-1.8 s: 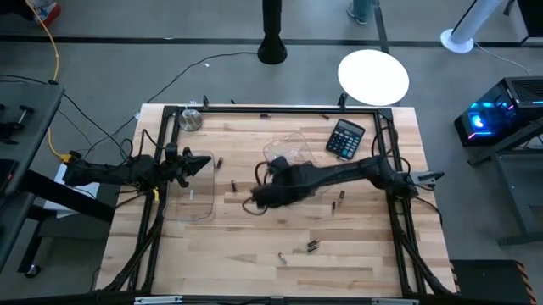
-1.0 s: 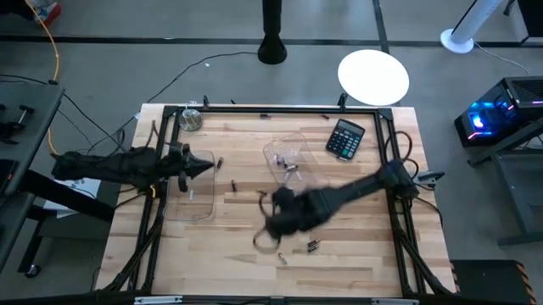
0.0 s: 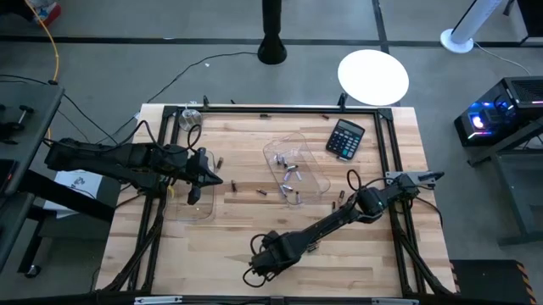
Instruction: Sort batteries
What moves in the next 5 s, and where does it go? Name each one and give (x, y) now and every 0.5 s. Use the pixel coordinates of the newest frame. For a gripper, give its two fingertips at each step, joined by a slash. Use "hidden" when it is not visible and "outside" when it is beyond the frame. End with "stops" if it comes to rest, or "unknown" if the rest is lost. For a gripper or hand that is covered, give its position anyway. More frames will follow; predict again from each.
black and copper battery: (261, 192) (261, 192) (261, 192) (261, 192) (261, 192) hidden hidden hidden hidden hidden (204, 190)
robot's left gripper: (222, 182)/(222, 182) (225, 165)/(225, 165) (215, 163)/(215, 164) (232, 166)/(233, 173) (249, 175)/(249, 183) (260, 184)/(258, 191) (259, 192)/(258, 197) (237, 174)/(237, 175) (195, 180)/(196, 183) (230, 168)/(228, 177) (245, 183)/(238, 188)
robot's right gripper: (279, 266)/(289, 257) (289, 239)/(290, 239) (286, 183)/(289, 181) (293, 163)/(300, 154) (340, 181)/(349, 176) (332, 187)/(340, 183) (332, 186)/(340, 182) (331, 183)/(339, 179) stops

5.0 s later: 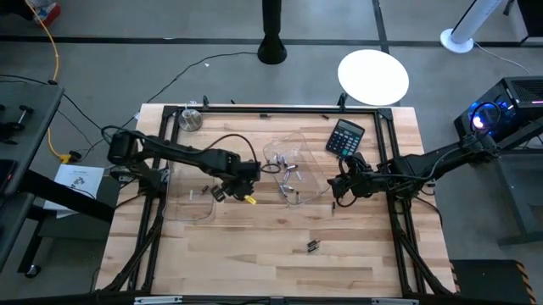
robot's left gripper: (245, 183)/(238, 188) (239, 183)/(232, 188) (239, 187)/(233, 191) (238, 188)/(237, 189) (239, 172)/(239, 173) (203, 173)/(204, 178) (226, 144)/(234, 151) (229, 153)/(238, 158) (230, 160)/(239, 164) (233, 165)/(238, 167) (247, 139)/(248, 139)

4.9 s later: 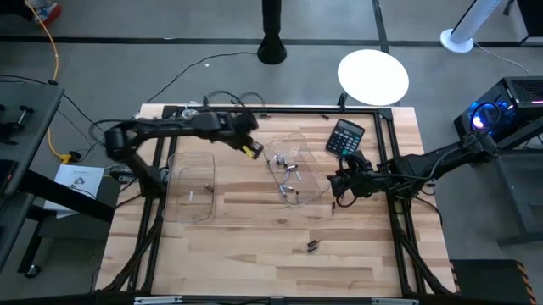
black and copper battery: (324, 116) (324, 116) (324, 116) (324, 116) (324, 116) hidden hidden hidden hidden (197, 169) (195, 190)
robot's left gripper: (248, 145)/(250, 145) (196, 161)/(198, 163) (192, 176)/(198, 183) (212, 162)/(219, 170) (221, 149)/(230, 153) (222, 143)/(231, 148) (227, 138)/(234, 144) (220, 112)/(229, 118) (206, 76)/(217, 84) (198, 73)/(208, 82) (198, 73)/(208, 82)
robot's right gripper: (327, 177)/(335, 173) (323, 167)/(331, 165) (305, 149)/(311, 149) (316, 113)/(326, 113) (323, 113)/(330, 108) (322, 123)/(328, 118) (322, 122)/(323, 121) (283, 121)/(283, 121) (225, 155)/(225, 154) (198, 171)/(199, 171) (217, 148)/(220, 142)

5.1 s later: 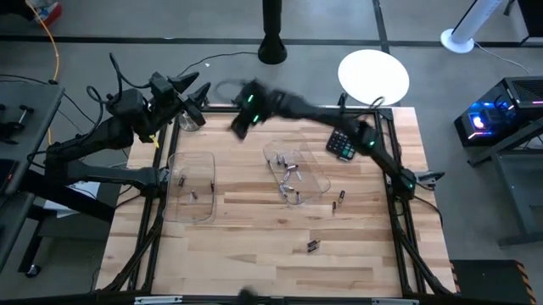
black and copper battery: (194, 195) (184, 199) (180, 202) stops
robot's left gripper: (198, 73)/(209, 82) (239, 96)/(246, 101) (273, 110)/(273, 110) (267, 115)/(267, 115) (264, 114)/(264, 114) (266, 116)/(266, 116) (266, 117)/(266, 117) (263, 122)/(263, 128) (262, 135)/(261, 140) (262, 143)/(261, 149) (259, 149)/(259, 150)
robot's right gripper: (228, 129)/(232, 123) (289, 76)/(290, 75) (314, 66)/(314, 66) (314, 75)/(314, 75) stops

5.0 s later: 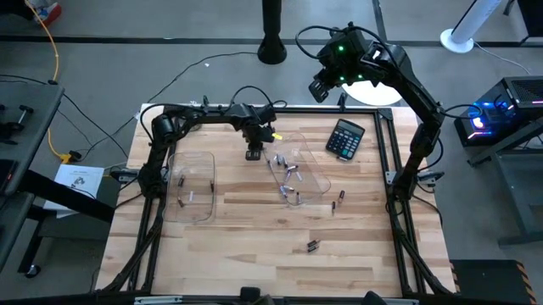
black and copper battery: (313, 243) (313, 243) (313, 243) hidden hidden hidden hidden hidden hidden (194, 181) (195, 196)
robot's left gripper: (259, 149)/(259, 150) (242, 138)/(242, 139) (200, 170)/(201, 171) (191, 176)/(199, 182) (201, 170)/(206, 180) (208, 164)/(212, 174) (211, 159)/(217, 168) (211, 158)/(217, 167) (208, 144)/(211, 154) (205, 126)/(206, 136) (203, 122)/(204, 132)
robot's right gripper: (314, 79)/(314, 79) (313, 77)/(313, 77) (305, 80)/(305, 80) (295, 121)/(295, 119) (303, 228)/(306, 223) (315, 248)/(317, 243) (318, 244)/(317, 238) (317, 240)/(317, 237) (263, 202)/(263, 201) (208, 185)/(208, 185) (203, 183)/(207, 175)

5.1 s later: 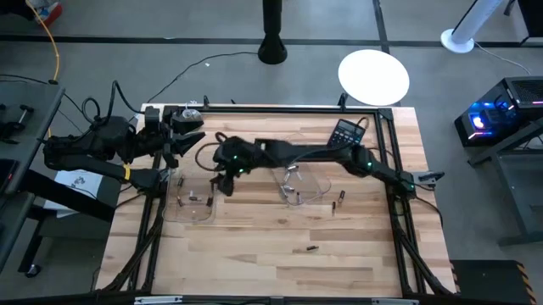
black battery: (313, 248) (313, 248) hidden hidden hidden (203, 197) stops
robot's left gripper: (203, 122)/(204, 132) (207, 129)/(209, 140) (215, 133)/(218, 144) (216, 131)/(220, 142) (209, 117)/(211, 129) stops
robot's right gripper: (210, 183)/(213, 173) (291, 234)/(288, 221) (319, 257)/(316, 244) (310, 246)/(310, 244) (241, 190)/(241, 189) (198, 179)/(200, 173) (255, 190)/(256, 179) (327, 218)/(335, 211) (335, 193)/(345, 194) (339, 194)/(347, 195) (344, 185)/(352, 185)

